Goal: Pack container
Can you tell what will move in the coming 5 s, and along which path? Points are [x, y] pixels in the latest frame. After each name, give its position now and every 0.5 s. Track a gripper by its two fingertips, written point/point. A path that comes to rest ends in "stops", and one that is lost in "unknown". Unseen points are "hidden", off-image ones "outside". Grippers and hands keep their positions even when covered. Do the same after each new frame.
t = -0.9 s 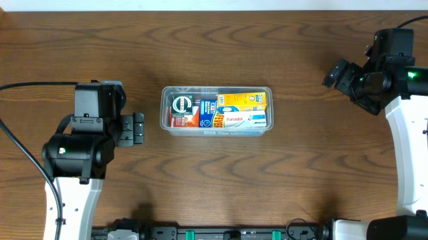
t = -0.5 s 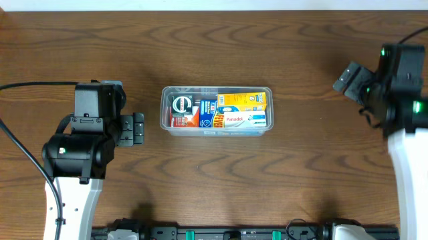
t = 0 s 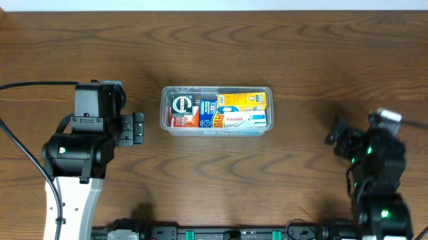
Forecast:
left gripper: [141, 118]/[141, 139] [141, 118]/[141, 139] [141, 118]/[141, 139] [140, 121]/[140, 143] [134, 140]/[107, 154] [133, 155]/[80, 161] [139, 152]/[95, 163] [141, 154]/[98, 165] stops
right gripper: [338, 118]/[371, 119] [329, 141]/[358, 151] stops

